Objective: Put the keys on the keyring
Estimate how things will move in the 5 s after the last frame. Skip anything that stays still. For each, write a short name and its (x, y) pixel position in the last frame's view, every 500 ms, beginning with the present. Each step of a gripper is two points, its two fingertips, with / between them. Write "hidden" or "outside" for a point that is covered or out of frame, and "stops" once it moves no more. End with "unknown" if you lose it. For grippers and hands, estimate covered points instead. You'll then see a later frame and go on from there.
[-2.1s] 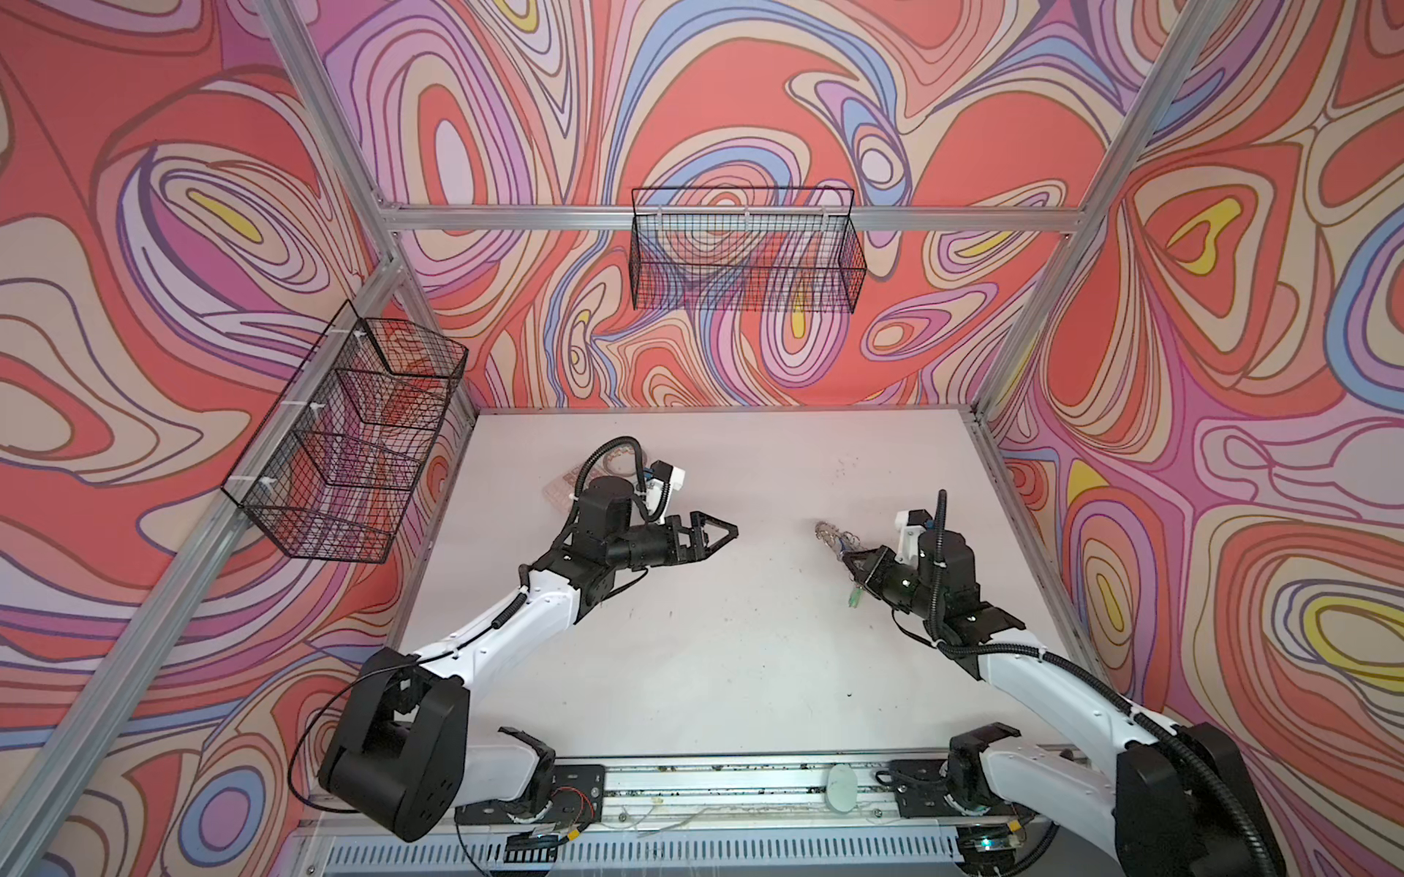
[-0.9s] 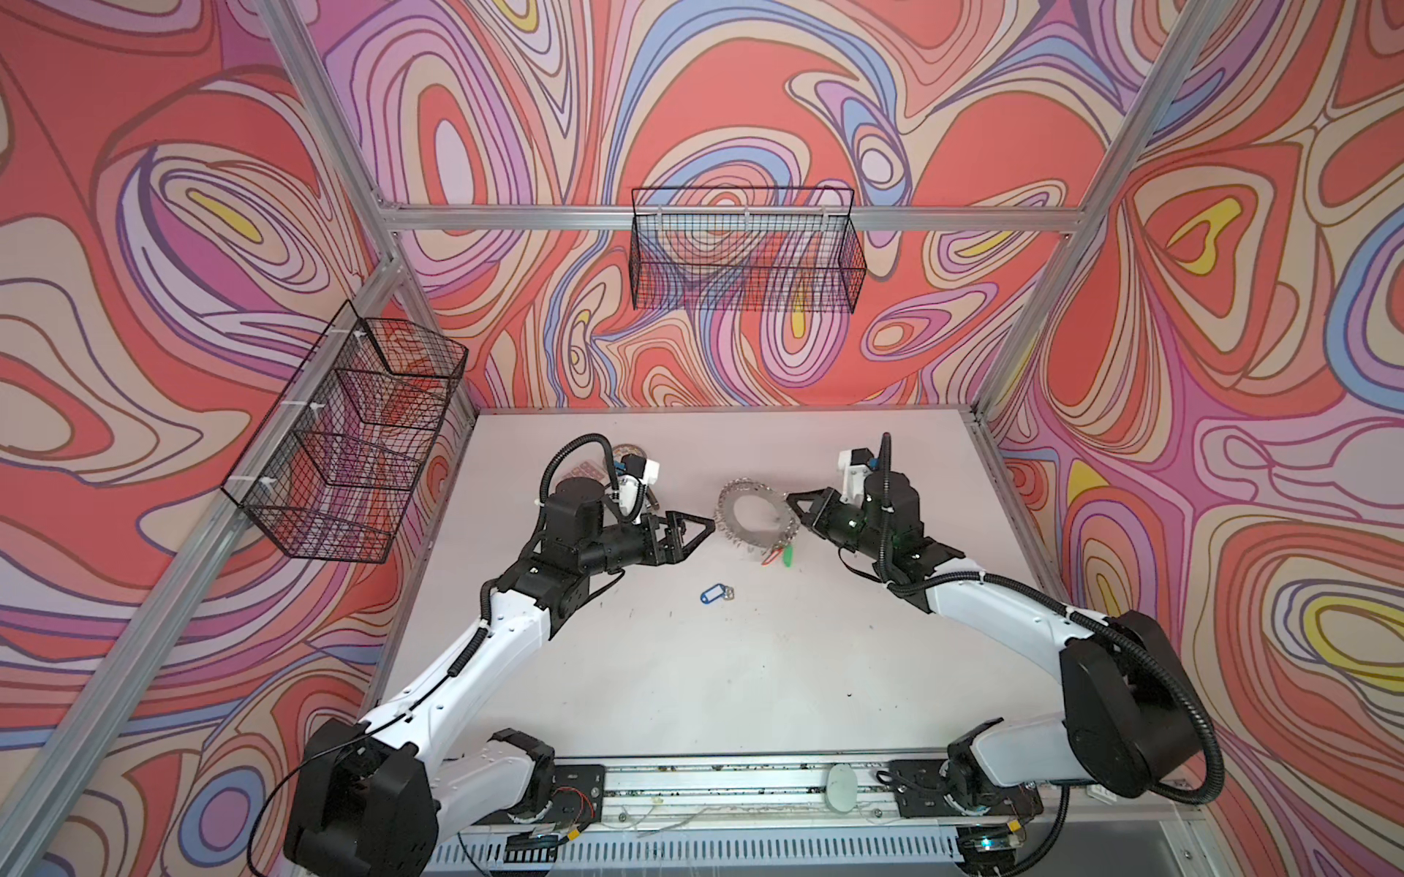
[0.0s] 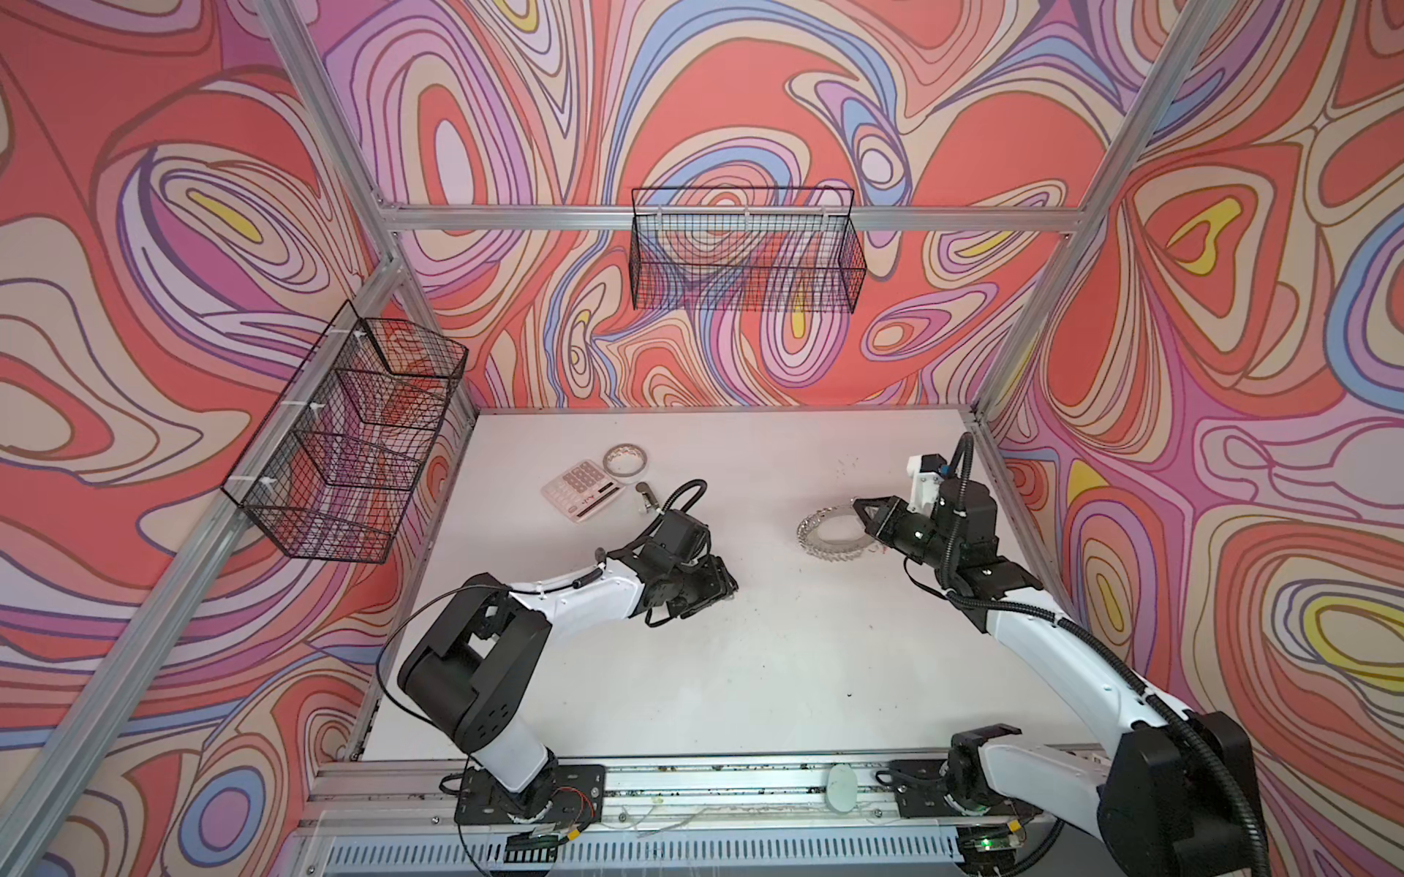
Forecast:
robot's left gripper: (712, 599)/(736, 586) (723, 596)/(742, 584) (734, 595)/(743, 589) (728, 598)/(728, 598) (711, 562)/(715, 561) (729, 581)/(745, 574) (731, 584)/(746, 577) (737, 584)/(747, 580) (740, 574)/(753, 572) (738, 581)/(752, 582) (742, 584)/(751, 584)

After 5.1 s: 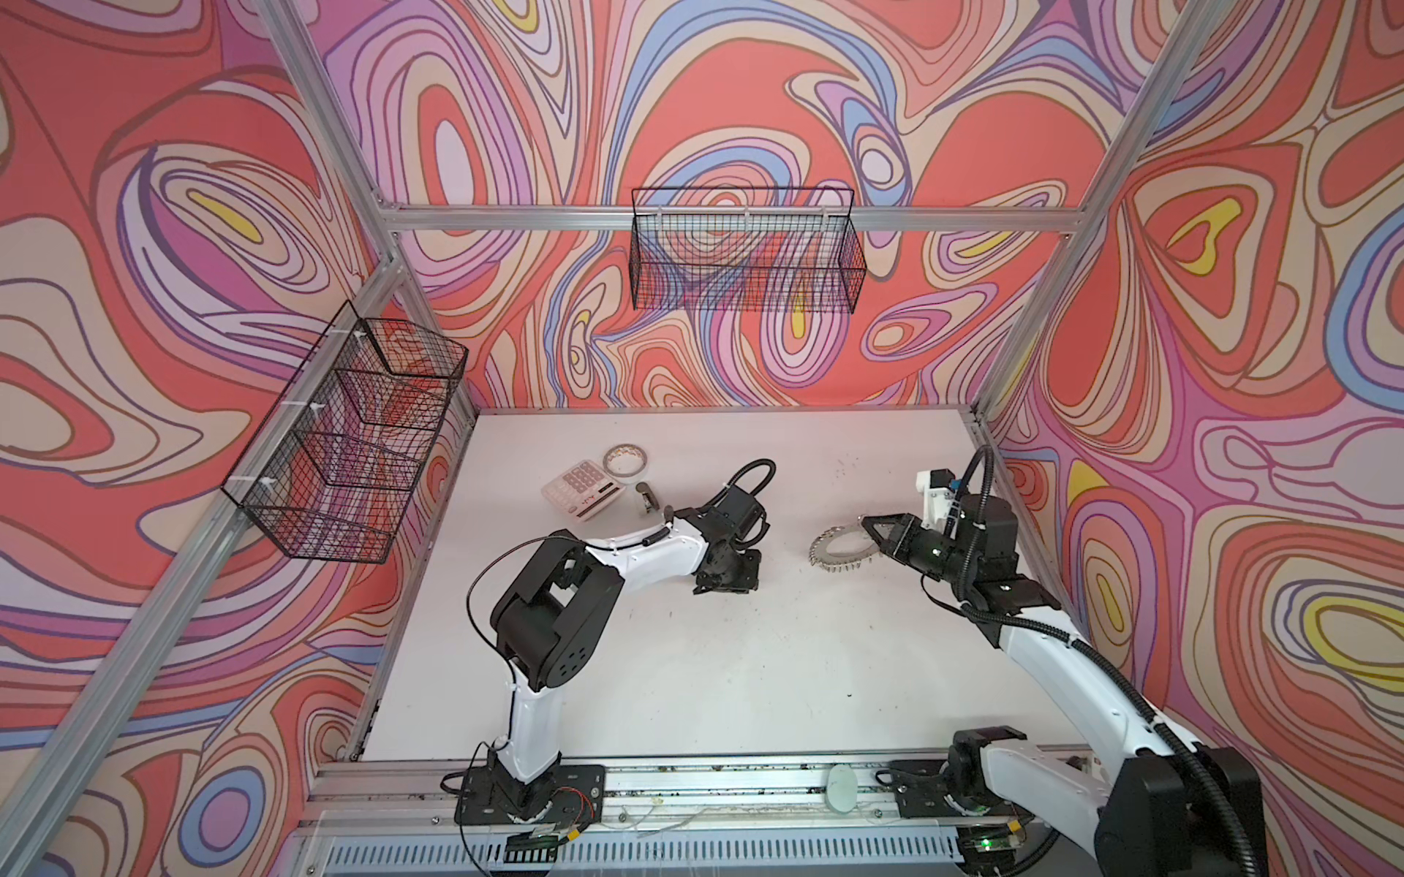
large metal keyring: (845, 546) (841, 550) (831, 543) (823, 543) (795, 564) (791, 569) stops
key with blue tag: hidden hidden (770, 577) (783, 565) (780, 563) (778, 560) (782, 559) (789, 550) stops
robot's left gripper: (742, 584)/(750, 585) (745, 585)/(745, 585) (764, 565)/(764, 565) (777, 556)/(777, 556) (766, 539)/(766, 539) (765, 543)/(765, 543) (780, 548)/(780, 548) stops
robot's right gripper: (865, 520)/(865, 520) (864, 522)/(864, 522) (861, 515)/(861, 515) (850, 511)/(850, 511) (818, 526)/(818, 526) (808, 531)/(808, 531) stops

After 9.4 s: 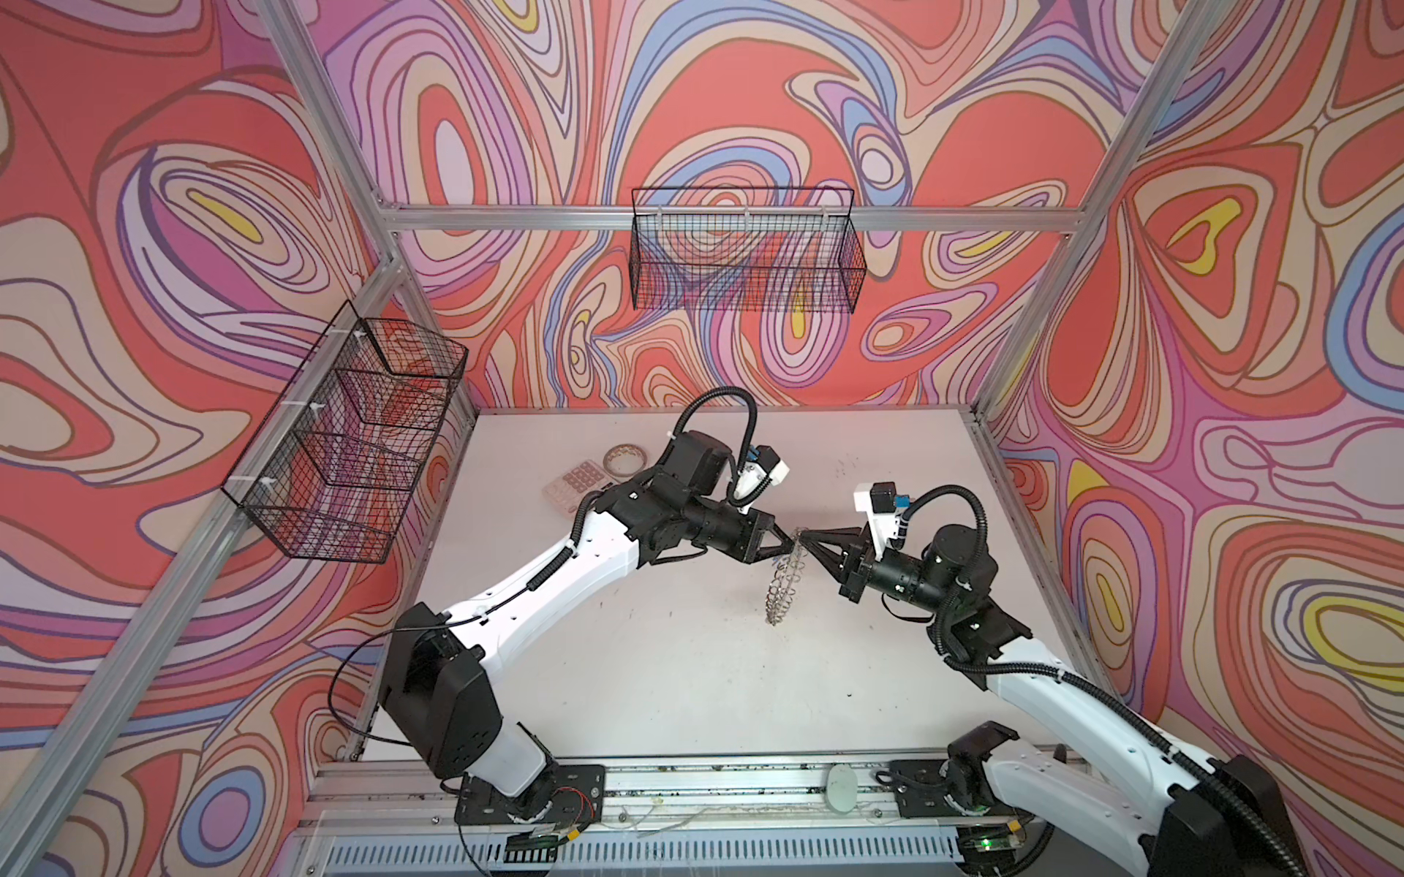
large metal keyring: (785, 579) (783, 576) (781, 574) (781, 574) (781, 576) (778, 581) (767, 590) (763, 593) (764, 597) stops
key with blue tag: (788, 555) (789, 551) (783, 559) (752, 612) stops
robot's left gripper: (792, 547)/(792, 547) (789, 542)/(789, 542) (781, 537)/(781, 537) (736, 573)/(736, 573) (724, 599)/(724, 599) (700, 510)/(738, 522) (743, 517)/(748, 532) (766, 545)/(767, 562) (769, 559)/(769, 564) (765, 564)/(765, 564) (762, 569)/(762, 569)
robot's right gripper: (800, 536)/(800, 536) (800, 536)/(800, 536) (801, 537)/(801, 537) (801, 537)/(801, 537) (801, 537)/(801, 537) (794, 540)/(794, 540) (780, 550)/(780, 550) (775, 552)/(775, 552) (773, 555)/(773, 555) (784, 555)/(791, 532) (791, 553)/(812, 521)

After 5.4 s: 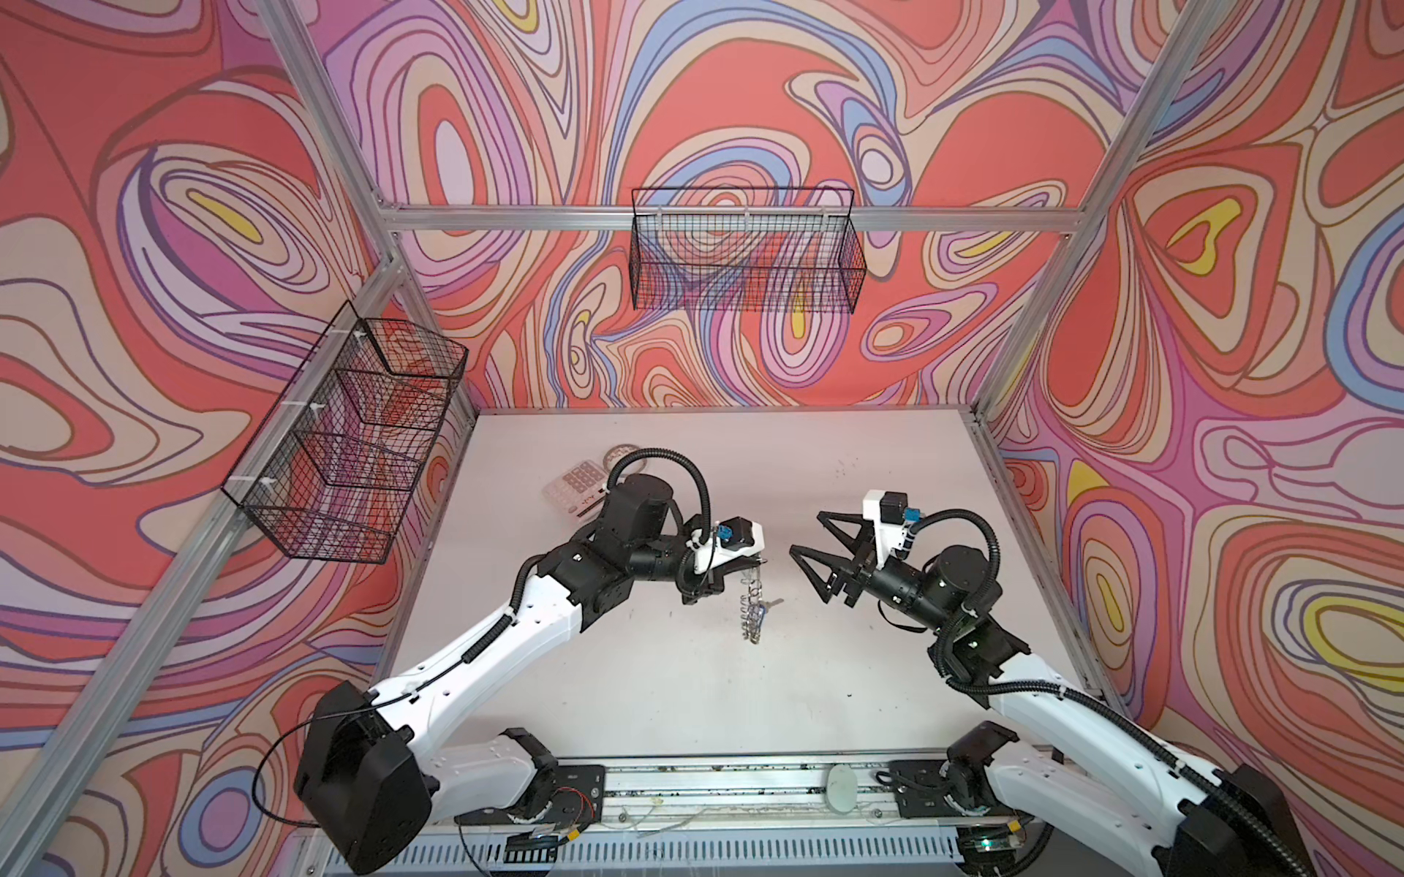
large metal keyring: (752, 601) (752, 592) (749, 565) (734, 557) (722, 555) (703, 587) (694, 594) (684, 590) (695, 592) stops
robot's left gripper: (758, 563)/(758, 563) (753, 555)/(753, 555) (742, 524)/(742, 524) (720, 514)/(720, 514) (707, 524)/(707, 524) (682, 554)/(682, 554) stops
robot's right gripper: (792, 548)/(817, 517) (789, 550)/(815, 521) (788, 550)/(814, 523) (799, 540)/(831, 525) (792, 563)/(829, 559) (763, 616)/(788, 611) (753, 609)/(767, 602) (753, 611)/(762, 604) stops

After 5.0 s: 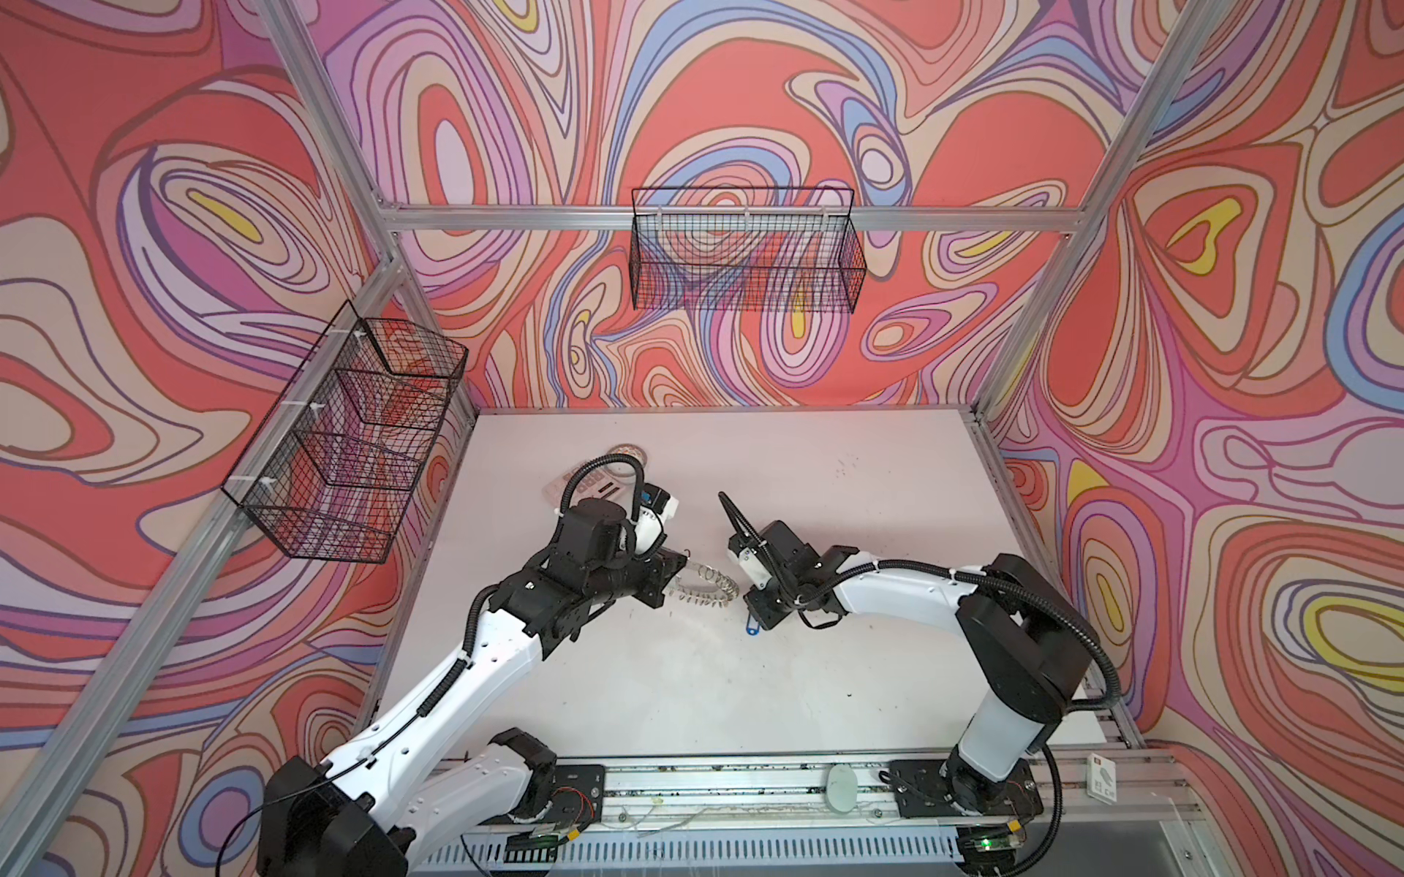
large metal keyring: (702, 583) (702, 583) (703, 590) (699, 592) (698, 592) (698, 593) (703, 596) (717, 600) (731, 604) (740, 607) (743, 613)
key with blue tag: (755, 623) (755, 625) (757, 625) (756, 625) (755, 627) (755, 627) (753, 620) (749, 603) (745, 586) stops
robot's left gripper: (684, 560)/(684, 560) (684, 560)/(684, 560) (684, 561)/(684, 561) (684, 561)/(684, 561) (684, 562)/(684, 562) (685, 563)/(685, 563) (686, 563)/(686, 563) (698, 564)/(698, 564) (721, 574)/(721, 574) (728, 572)/(728, 572) (737, 574)/(737, 574)
robot's right gripper: (754, 604)/(754, 604) (758, 609)/(758, 609) (762, 609)/(762, 609) (758, 612)/(763, 609) (751, 612)/(758, 608) (754, 608)/(756, 607) (757, 593)/(757, 593) (753, 567)/(753, 567) (747, 566)/(747, 566) stops

